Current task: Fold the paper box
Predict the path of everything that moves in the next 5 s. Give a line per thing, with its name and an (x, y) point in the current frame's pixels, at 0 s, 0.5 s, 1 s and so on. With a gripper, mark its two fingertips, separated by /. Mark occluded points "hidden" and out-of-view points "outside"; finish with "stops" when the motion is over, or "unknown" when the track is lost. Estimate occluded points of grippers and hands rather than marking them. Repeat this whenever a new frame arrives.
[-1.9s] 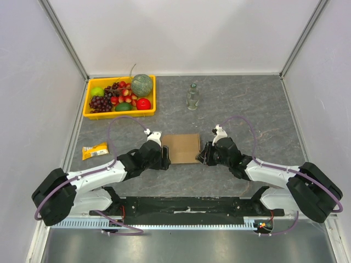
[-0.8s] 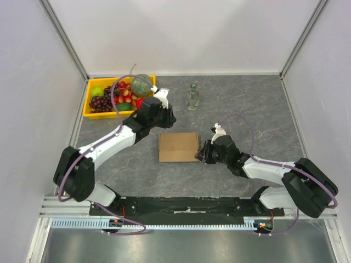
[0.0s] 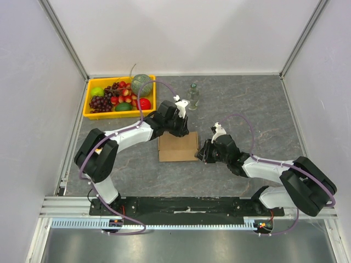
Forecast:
brown cardboard box: (178, 147) (178, 146) (178, 145) (178, 144) (178, 144) (178, 144) (177, 144) (177, 143) (175, 144) (171, 147) (170, 148)
robot's left gripper: (186, 131)/(188, 133) (185, 132)/(188, 134) (185, 131)/(189, 133) (186, 131)/(189, 133) (186, 131)/(190, 132) (186, 130)/(190, 132) (187, 131)/(190, 132) (187, 130)/(190, 132) (185, 130)/(188, 132) (172, 133)/(177, 134) (158, 132)/(167, 134)

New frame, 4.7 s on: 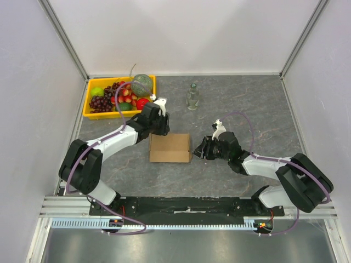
robot's left gripper: (163, 128)/(169, 130) (159, 132)/(168, 134) (161, 133)/(169, 135) (162, 134)/(170, 136) (162, 135)/(170, 137) (163, 135)/(170, 137) (163, 136)/(170, 137) (164, 136)/(172, 138) stops
robot's right gripper: (192, 152)/(198, 152) (192, 152)/(198, 152) (189, 155)/(195, 154) (187, 159)/(193, 158) (185, 158)/(190, 158) (185, 159)/(189, 158) (184, 159)/(186, 158) stops

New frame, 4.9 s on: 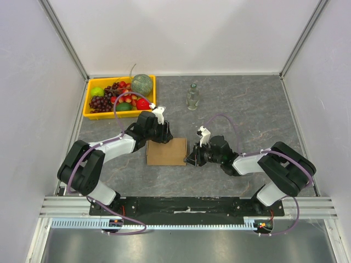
robot's right gripper: (185, 160)/(186, 159) (185, 159)/(186, 158) (185, 157)/(191, 154) (185, 159)/(191, 155) (183, 163)/(189, 159) (181, 164)/(186, 162) (181, 166)/(183, 166) (180, 166)/(181, 167) stops

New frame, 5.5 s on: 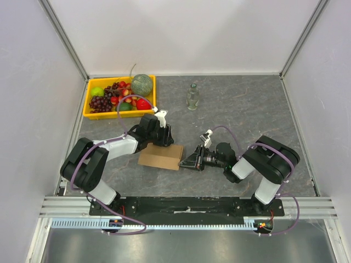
brown cardboard box: (161, 156) (162, 158) (165, 166) (163, 167) (163, 167) (165, 166) (173, 161) (180, 152) stops
robot's left gripper: (167, 140)/(173, 142) (167, 142)/(173, 144) (164, 144)/(170, 145) (147, 136)/(154, 135) (133, 160)/(133, 160) (140, 172)/(140, 172) (152, 165)/(152, 165) (157, 150)/(157, 150) (160, 132)/(160, 132) (177, 138)/(177, 138) (182, 143)/(182, 143)
robot's right gripper: (179, 164)/(180, 165) (180, 165)/(183, 167) (188, 163)/(194, 163) (190, 166)/(198, 164) (190, 144)/(193, 144) (188, 148)/(189, 148) (190, 150)/(191, 149) (203, 143)/(207, 143) (212, 154)/(212, 154) (208, 169)/(208, 169) (199, 167)/(199, 167)

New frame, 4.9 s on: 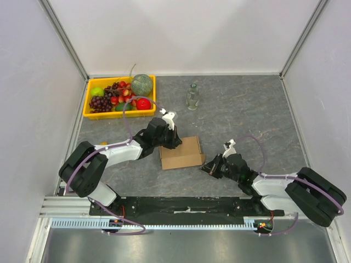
robot's left gripper: (181, 142)/(181, 142) (182, 143)/(182, 143) (182, 143)/(182, 143) (182, 143)/(182, 143) (182, 143)/(182, 143) (180, 144)/(180, 144) (163, 133)/(171, 135) (154, 154)/(167, 156) (155, 158)/(168, 160) (157, 160)/(169, 162) (159, 160)/(170, 162)
robot's right gripper: (199, 168)/(199, 168) (198, 170)/(198, 170) (199, 166)/(199, 166) (191, 166)/(191, 166) (191, 153)/(191, 153) (203, 147)/(203, 147) (197, 153)/(209, 151) (191, 158)/(203, 155) (191, 159)/(203, 156) (189, 163)/(199, 161) (188, 163)/(196, 162)

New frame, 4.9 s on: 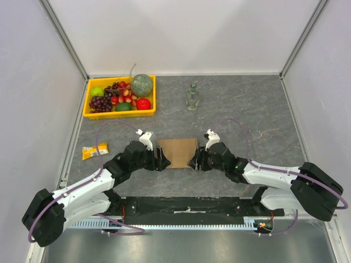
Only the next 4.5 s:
robot's left gripper: (159, 160)/(170, 162) (158, 163)/(169, 165) (160, 163)/(169, 164) (160, 165)/(168, 166) (160, 164)/(168, 166) (159, 165)/(168, 166) (160, 165)/(168, 166) (160, 165)/(168, 166) (159, 164)/(167, 165) (152, 161)/(162, 162)
robot's right gripper: (188, 163)/(196, 162) (190, 163)/(198, 162) (191, 163)/(198, 162) (191, 163)/(199, 161) (192, 161)/(201, 159) (194, 161)/(204, 158) (190, 160)/(197, 157) stops

